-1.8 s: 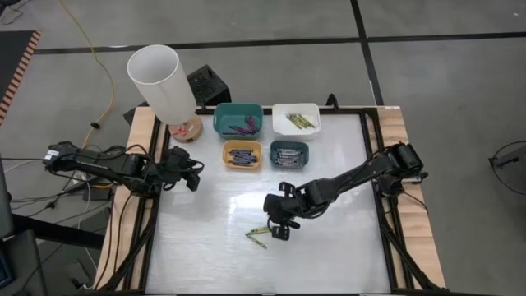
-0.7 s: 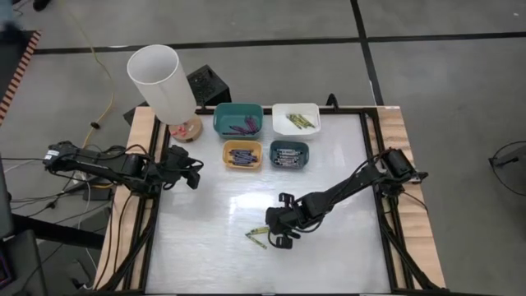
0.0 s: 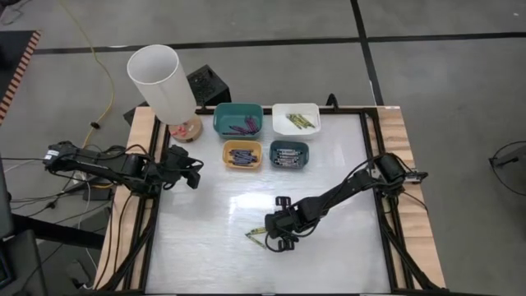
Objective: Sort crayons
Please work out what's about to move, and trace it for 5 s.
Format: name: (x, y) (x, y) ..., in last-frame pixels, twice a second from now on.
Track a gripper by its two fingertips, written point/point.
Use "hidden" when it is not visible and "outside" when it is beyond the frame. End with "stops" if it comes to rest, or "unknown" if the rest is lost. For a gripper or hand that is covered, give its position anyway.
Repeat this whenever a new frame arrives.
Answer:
yellow-green crayon: (262, 229) (262, 229) (262, 227) (262, 214) (262, 202) (272, 173) (289, 135) (294, 123) (291, 126) stops
robot's right gripper: (274, 229)/(274, 223) (274, 228)/(274, 223) (273, 226)/(273, 224) (272, 222)/(272, 222) (272, 208)/(272, 208) (272, 171)/(272, 171) (290, 123)/(290, 123) (298, 120)/(298, 120) (297, 129)/(297, 129) (297, 129)/(299, 127) (280, 111)/(283, 107)

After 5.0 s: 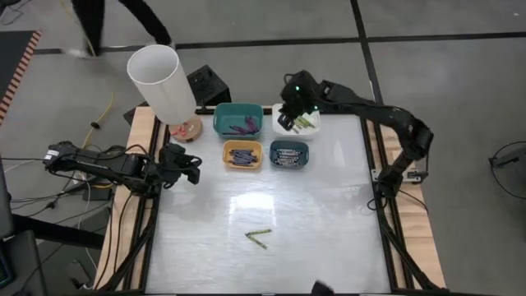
yellow-green crayon: (260, 232) (260, 232) (260, 232) (260, 232) (260, 232) (260, 232) (260, 232) (261, 224) (262, 216) (271, 180) (281, 136)
robot's right gripper: (280, 111)/(283, 107) (262, 169)/(263, 164) (258, 222)/(257, 217) (262, 231)/(262, 225) (268, 230)/(268, 224) (268, 233)/(268, 227) (269, 232)/(268, 227) (269, 229)/(269, 229) (271, 222)/(271, 222) (265, 189)/(265, 189) (278, 139)/(278, 139)

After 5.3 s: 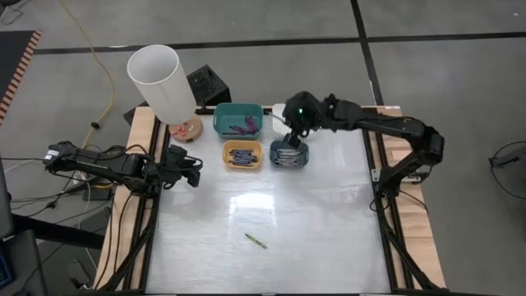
yellow-green crayon: (280, 118) (291, 113) (299, 111) (295, 115) (292, 119) (288, 123) (285, 126) (281, 130) stops
robot's right gripper: (286, 122)/(286, 122) (298, 118)/(298, 117) (303, 115)/(303, 115) (303, 122)/(305, 121) (292, 113)/(296, 109) (271, 100)/(274, 95) (258, 156)/(261, 150) (255, 211)/(258, 205) (258, 226)/(260, 220) (257, 238)/(259, 232) (258, 246)/(260, 240)

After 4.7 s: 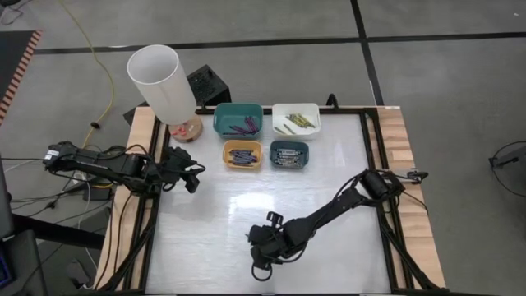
yellow-green crayon: (256, 241) (256, 241) (256, 241) (256, 242) (256, 241) (257, 227) (259, 209) hidden hidden (298, 120) (299, 119)
robot's right gripper: (256, 242)/(258, 236) (259, 245)/(261, 239) (260, 245)/(262, 239) (260, 247)/(262, 241) (264, 244)/(265, 242) (268, 235)/(268, 234) (270, 185)/(270, 185) (301, 132)/(301, 132) (300, 113)/(300, 113) (305, 118)/(305, 118) (304, 117)/(305, 114)

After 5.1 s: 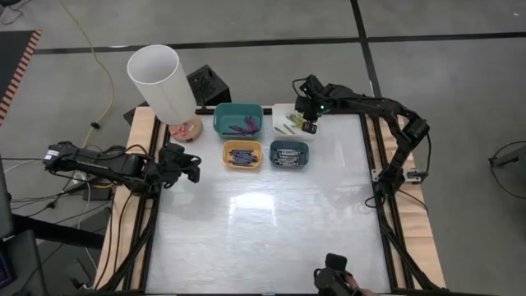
yellow-green crayon: (299, 118) (295, 121) (293, 127) stops
robot's left gripper: (195, 156)/(201, 160) (195, 158)/(201, 161) (198, 166)/(203, 170) (202, 148)/(204, 153) (181, 140)/(183, 145) (183, 143)/(184, 150) (184, 146)/(186, 152) (200, 161)/(201, 167) (205, 167)/(206, 172) stops
robot's right gripper: (304, 117)/(304, 114) (300, 119)/(301, 115) (290, 128)/(292, 125) (283, 121)/(284, 118) (315, 119)/(316, 115) (316, 133)/(317, 130) (314, 145)/(315, 141) (316, 148)/(317, 145) (324, 148)/(325, 145) (330, 149)/(331, 146) (329, 153)/(330, 150)

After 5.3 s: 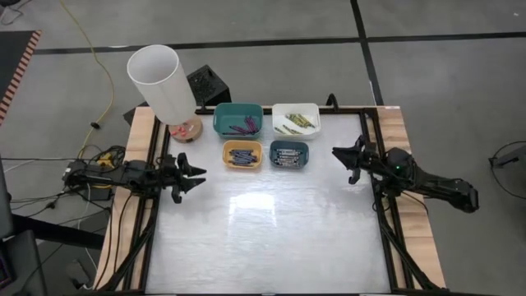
robot's left gripper: (206, 172)/(206, 179) (207, 173)/(206, 180) (207, 180)/(205, 188) stops
robot's right gripper: (329, 153)/(330, 150) (328, 155)/(329, 151) (328, 156)/(329, 153) (326, 166)/(327, 163) stops

